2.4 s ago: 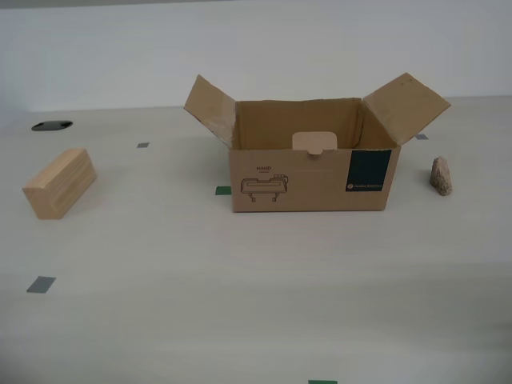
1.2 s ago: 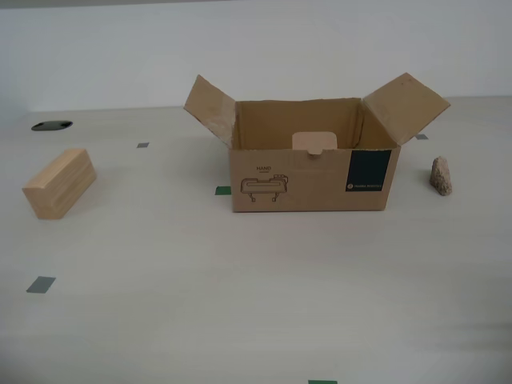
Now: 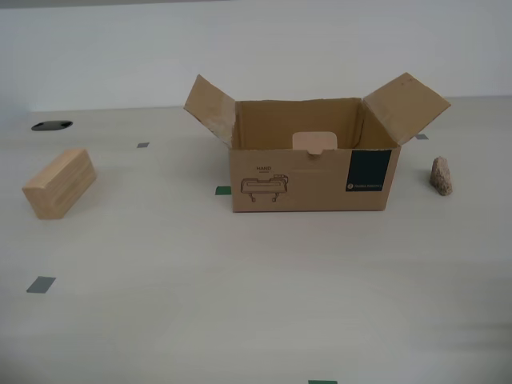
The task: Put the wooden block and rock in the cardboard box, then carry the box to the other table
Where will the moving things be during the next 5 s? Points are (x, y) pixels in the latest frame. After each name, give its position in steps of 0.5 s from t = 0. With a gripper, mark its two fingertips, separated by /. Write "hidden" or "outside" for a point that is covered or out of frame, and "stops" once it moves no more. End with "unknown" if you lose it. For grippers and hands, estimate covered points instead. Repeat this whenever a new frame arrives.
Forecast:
left gripper: outside outside (0, 18)/(22, 17) (0, 27)/(24, 25) (0, 61)/(37, 60) (0, 96)/(52, 96) (1, 114)/(57, 114) (4, 126)/(62, 127) (7, 134)/(64, 134) (10, 137)/(66, 137) (25, 159)/(77, 160)
right gripper: outside outside outside outside outside (475, 21)/(510, 23) (467, 30)/(510, 31) (458, 47)/(508, 48) (443, 78)/(496, 79) (438, 104)/(490, 105) (435, 124)/(486, 126)

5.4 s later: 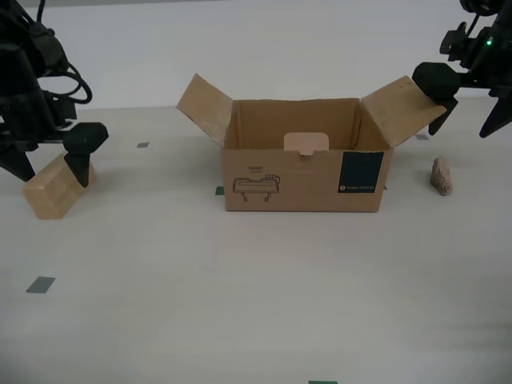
open cardboard box: (306, 150) (304, 150) (303, 151) (299, 151) (297, 152) stops
left gripper: (33, 181)/(85, 186) (37, 179)/(89, 185) (38, 178)/(90, 185) (38, 179)/(92, 186) (34, 188)/(94, 197) (34, 190)/(95, 199) (35, 189)/(96, 197) (35, 188)/(96, 197) (39, 188)/(87, 198) (43, 188)/(83, 198) (43, 188)/(83, 197)
right gripper: (431, 134)/(482, 136) (430, 137)/(481, 139) (429, 137)/(479, 139) (430, 149)/(480, 151) (427, 159)/(477, 161) (421, 169)/(469, 171) (420, 181)/(467, 182) (420, 182)/(467, 183) (424, 182)/(463, 182) (429, 181)/(458, 181) (434, 181)/(456, 178)

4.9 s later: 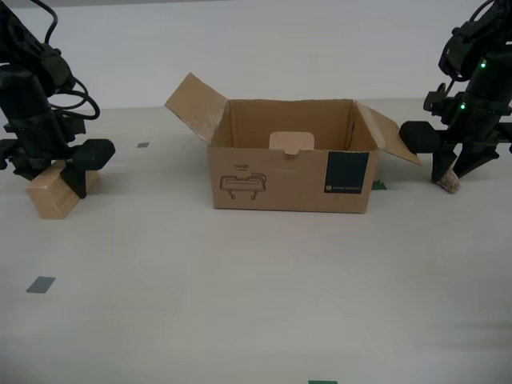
wooden block: (63, 183) (64, 183) (64, 182) (61, 174) (54, 166) (30, 141) (5, 113) (0, 32) (0, 5) (37, 0) hidden
brown rock: (446, 178) (446, 178) (447, 178) (452, 169) (473, 137) (503, 114) (510, 88) hidden hidden hidden hidden
left gripper: (43, 188)/(83, 198) (44, 187)/(84, 197) (44, 187)/(84, 196) (41, 176)/(82, 186) (34, 169)/(76, 179) (11, 144)/(53, 152) (0, 115)/(27, 124) (0, 38)/(8, 48) outside outside outside
right gripper: (434, 181)/(456, 178) (434, 181)/(456, 178) (435, 181)/(457, 178) (440, 172)/(462, 169) (461, 141)/(484, 137) (489, 118)/(510, 115) (500, 90)/(510, 87) (510, 72)/(510, 68) outside outside outside

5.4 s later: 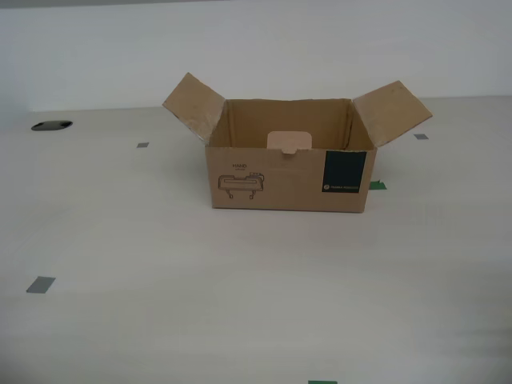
wooden block: hidden hidden (240, 0) (250, 24) (263, 54) (266, 72) (266, 79) (263, 88) (262, 97) (261, 96) (265, 134)
brown rock: hidden hidden (376, 0) (364, 25) (352, 55) (348, 70) (349, 76) (342, 94) stops
left gripper: outside outside (254, 0)/(262, 0) (260, 30)/(270, 34) (269, 64)/(280, 70) (272, 82)/(283, 88) (272, 88)/(284, 95) (270, 96)/(282, 104) (268, 105)/(280, 114) stops
right gripper: outside outside outside (343, 47)/(350, 42) (338, 61)/(346, 56) (335, 76)/(342, 71) (335, 82)/(342, 76) (328, 99)/(335, 94) (326, 101)/(334, 95) stops

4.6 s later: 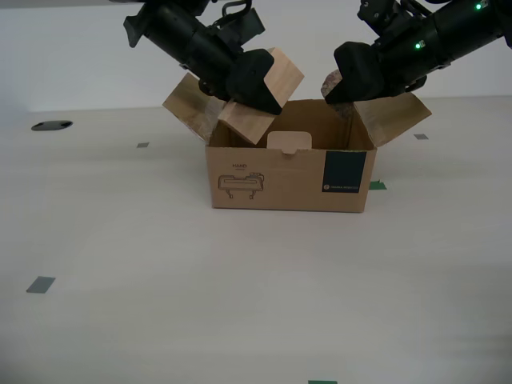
wooden block: (261, 96) (266, 143) (294, 157) (291, 155) stops
left gripper: (268, 103)/(281, 112) (269, 104)/(283, 110) (270, 105)/(284, 110) (270, 106)/(285, 110) (270, 106)/(286, 110) (271, 95)/(291, 90) outside outside outside outside outside
right gripper: (325, 101)/(332, 95) (324, 102)/(331, 96) (324, 102)/(331, 96) (325, 109)/(329, 101) (320, 110)/(328, 102) (320, 101)/(326, 95) outside outside outside outside outside

